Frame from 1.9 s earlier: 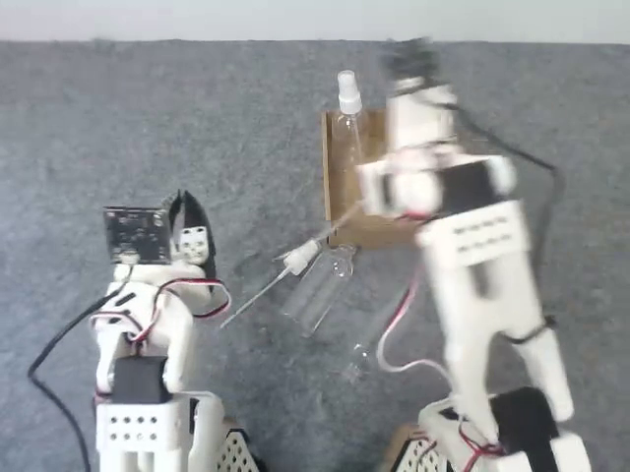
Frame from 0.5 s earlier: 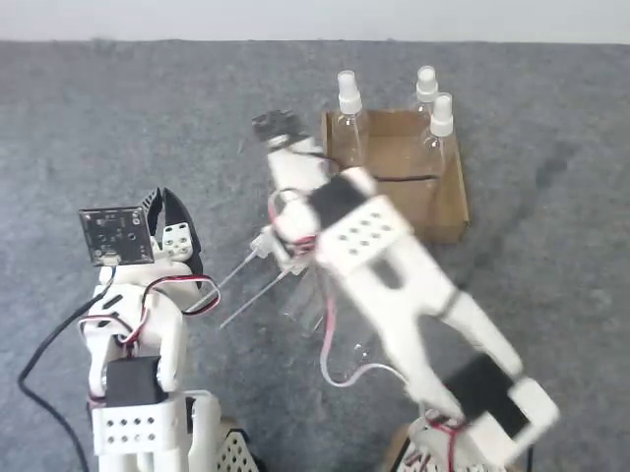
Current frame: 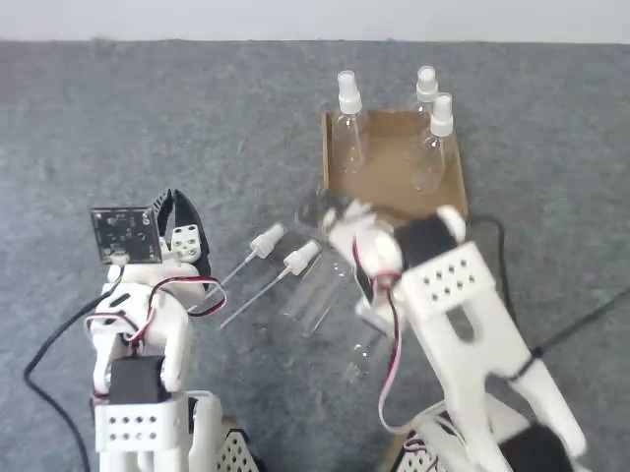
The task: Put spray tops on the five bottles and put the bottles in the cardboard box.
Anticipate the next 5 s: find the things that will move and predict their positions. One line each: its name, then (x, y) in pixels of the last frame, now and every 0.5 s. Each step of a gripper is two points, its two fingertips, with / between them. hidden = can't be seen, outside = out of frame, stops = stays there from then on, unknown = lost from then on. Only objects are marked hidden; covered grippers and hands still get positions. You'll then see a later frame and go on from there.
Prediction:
clear plastic bottle: (381, 329) (381, 329) (381, 329) (385, 319) (389, 308) (394, 297) hidden hidden hidden hidden hidden
left gripper: (169, 189)/(175, 189) (177, 189)/(183, 189) (177, 189)/(183, 189) (177, 189)/(183, 189) (177, 189)/(183, 189) (177, 189)/(183, 189) (195, 207)/(209, 211) (225, 223)/(248, 232) (252, 230)/(274, 245) (252, 227)/(269, 238) (238, 234)/(255, 242)
right gripper: (364, 301)/(390, 269) (382, 342)/(396, 279) (386, 336)/(378, 261) (389, 329)/(389, 267) (393, 322)/(400, 274) (397, 315)/(411, 281) (481, 306)/(505, 278) (549, 299)/(580, 275) (551, 297)/(581, 275) (551, 297)/(581, 275) (549, 286)/(577, 263)

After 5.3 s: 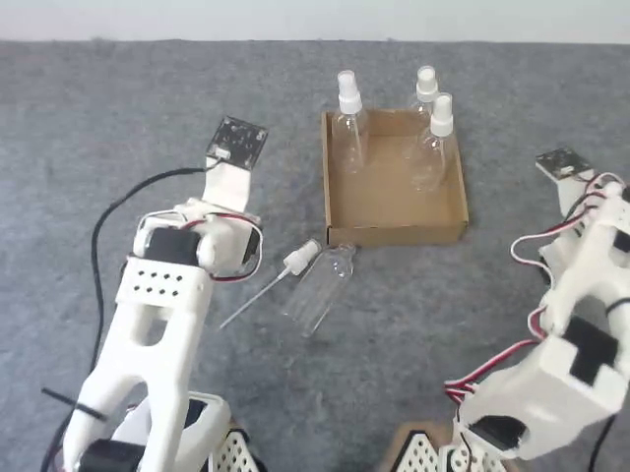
clear plastic bottle: hidden hidden hidden (557, 226) hidden hidden hidden (305, 273) (289, 283) (277, 293) (274, 293)
white spray top with tube: hidden hidden hidden hidden hidden hidden hidden (183, 184) (163, 157) (189, 149) (209, 155)
left gripper: (228, 240)/(245, 246) (228, 240)/(245, 246) (228, 240)/(245, 246) (228, 241)/(245, 247) (228, 243)/(245, 249) (228, 243)/(245, 249) (204, 215)/(223, 218) (169, 165)/(194, 165) (146, 129)/(175, 126) (171, 120)/(200, 115) (193, 124)/(220, 120)
right gripper: (547, 277)/(575, 254) (548, 270)/(576, 247) (549, 264)/(577, 241) (539, 266)/(572, 240) (561, 280)/(593, 261) (594, 290)/(624, 273) (437, 266)/(471, 250) (291, 286)/(320, 260) (268, 291)/(299, 264) (245, 302)/(278, 272) (242, 302)/(276, 271)

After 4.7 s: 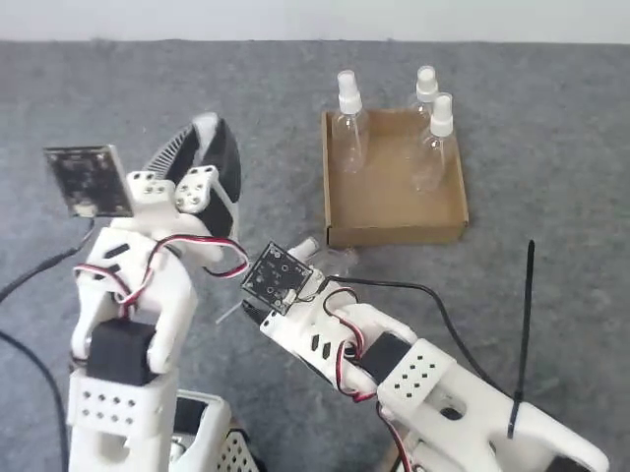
clear plastic bottle: (275, 293) (274, 293) (272, 292) (272, 292) (273, 293) (275, 288) (273, 280) stops
white spray top with tube: (210, 153) (208, 155) (207, 157) (210, 158) (224, 166) (239, 186) (247, 202) (252, 227) (255, 242) stops
white spray top with tube: (280, 270) (280, 270) (280, 270) (280, 270) (280, 270) (275, 265) stops
left gripper: (194, 123)/(222, 119) (192, 125)/(219, 121) (190, 127)/(217, 123) (195, 127)/(221, 124) (209, 137)/(236, 133) (224, 160)/(251, 157) (230, 171)/(261, 172) (209, 162)/(244, 164) (217, 162)/(247, 165) (224, 191)/(253, 195) (199, 181)/(228, 184)
right gripper: (242, 302)/(276, 271) (243, 302)/(276, 271) (243, 303)/(276, 271) (243, 303)/(276, 271) (246, 305)/(278, 273) (246, 295)/(276, 261) (241, 279)/(271, 245) stops

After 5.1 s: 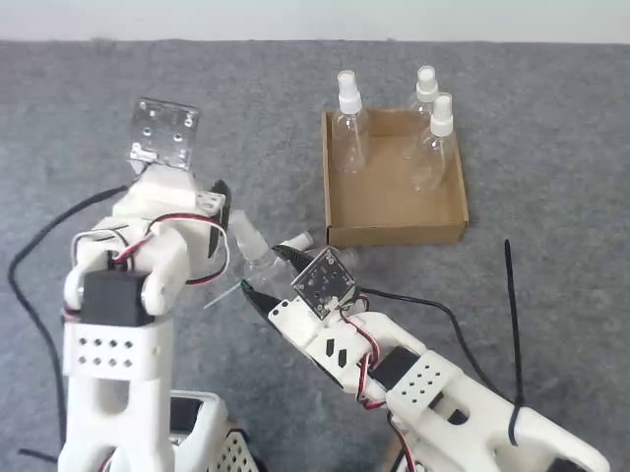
clear plastic bottle: (272, 280) (275, 284) (287, 269) (303, 243) (294, 221) (289, 211) (329, 194) (362, 157) (364, 158) (360, 168) (360, 168)
white spray top with tube: (252, 244) (256, 252) (270, 234) (289, 201) (277, 175) (271, 164) (322, 150) (363, 114) (366, 117) (361, 128) (361, 128)
left gripper: (193, 177)/(222, 180) (212, 197)/(239, 201) (205, 196)/(236, 202) (181, 183)/(220, 189) (224, 208)/(269, 228) (259, 229)/(308, 259) (257, 231)/(306, 256) (228, 219)/(251, 229) (210, 211)/(216, 212) stops
right gripper: (241, 281)/(272, 247) (243, 285)/(274, 250) (255, 268)/(289, 236) (273, 238)/(312, 208) (262, 219)/(304, 193) (256, 210)/(300, 187) (293, 186)/(341, 169) (332, 142)/(377, 135) (340, 141)/(381, 136) (337, 151)/(379, 145) (337, 151)/(379, 145)

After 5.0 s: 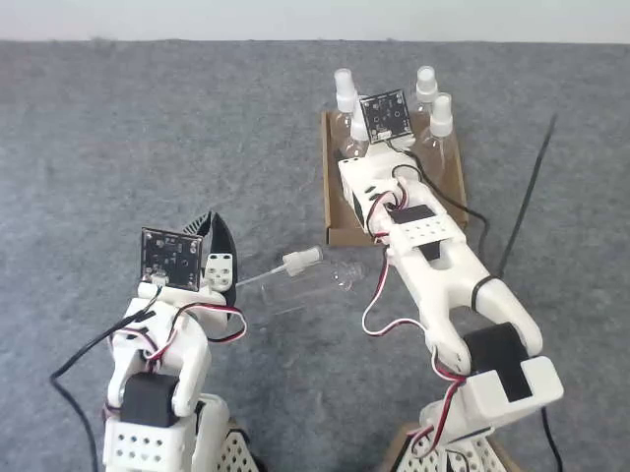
clear plastic bottle: (310, 287) (310, 287) (310, 287) (310, 287) (310, 287) (310, 287) (310, 287) (312, 290) (324, 305) (306, 294) (300, 291)
left gripper: (210, 211)/(216, 212) (210, 211)/(216, 212) (210, 212)/(216, 213) (210, 213)/(216, 214) (211, 213)/(217, 214) (211, 213)/(216, 214) (210, 213)/(216, 214) (237, 241)/(245, 243) (299, 285)/(307, 290) (254, 252)/(263, 256) (164, 240)/(179, 244)
right gripper: (337, 151)/(379, 145) (338, 153)/(386, 145) (337, 158)/(393, 145) (337, 163)/(400, 146) (337, 165)/(406, 145) (343, 169)/(412, 150) (362, 236)/(427, 219) (430, 289)/(494, 269) (461, 300)/(520, 287) (431, 292)/(492, 275) (318, 281)/(373, 275)

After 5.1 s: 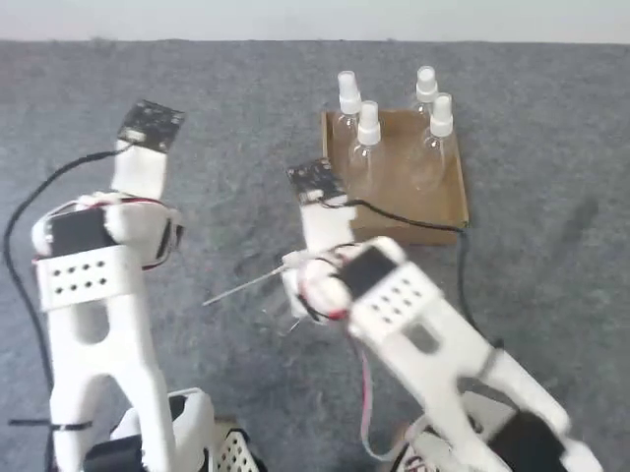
clear plastic bottle: (365, 169) (365, 169) (365, 169) (380, 162) stops
clear plastic bottle: (300, 291) (300, 291) (307, 289) (340, 289) (323, 311) hidden (541, 236) (573, 267) (581, 287) stops
white spray top with tube: (368, 131) (368, 131) (368, 131) (383, 123) stops
cardboard box: (394, 178) (394, 178) (394, 178) (405, 168) stops
capped clear spray bottle: (421, 118) (421, 118) (421, 118) (426, 103) stops
capped clear spray bottle: (434, 146) (434, 146) (434, 146) (444, 130) stops
left gripper: (146, 240)/(161, 244) (142, 241)/(163, 246) (142, 241)/(163, 246) (150, 240)/(171, 245) (171, 237)/(193, 243) (178, 236)/(200, 242) (198, 241)/(221, 248) (260, 240)/(288, 256) (282, 239)/(306, 255) (282, 242)/(298, 258) (265, 225)/(282, 235)
right gripper: (292, 279)/(345, 276) (269, 279)/(321, 283) (282, 288)/(326, 294) (321, 286)/(355, 287) (307, 321)/(335, 301) (326, 296)/(352, 268) (484, 269)/(515, 245) (546, 301)/(577, 277) (554, 317)/(584, 293) stops

